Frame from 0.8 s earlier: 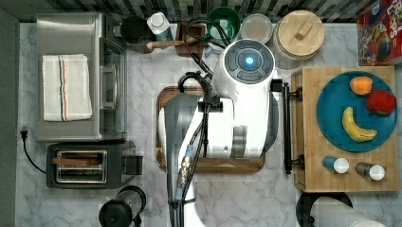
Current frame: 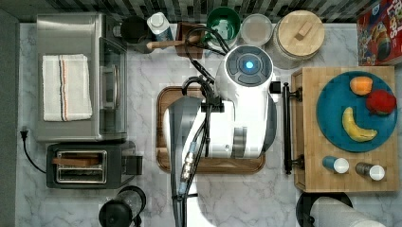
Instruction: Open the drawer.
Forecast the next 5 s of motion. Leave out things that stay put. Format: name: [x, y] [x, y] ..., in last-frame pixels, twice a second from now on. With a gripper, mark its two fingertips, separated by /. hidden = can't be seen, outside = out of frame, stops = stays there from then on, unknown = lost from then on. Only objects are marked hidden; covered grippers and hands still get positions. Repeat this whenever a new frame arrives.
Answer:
wooden drawer with black handle: [338, 129] [338, 129] [338, 129] [338, 129] [338, 129] [338, 129] [338, 129] [336, 129] [335, 129] [333, 129] [308, 130]
robot gripper: [250, 95]/[230, 95] [268, 102]/[250, 99] [286, 110]/[270, 104] [294, 113]/[279, 106] [295, 114]/[280, 106] [295, 113]/[281, 106] [295, 113]/[283, 106] [292, 113]/[281, 107] [290, 113]/[280, 108] [287, 113]/[279, 109] [258, 109]/[249, 107]

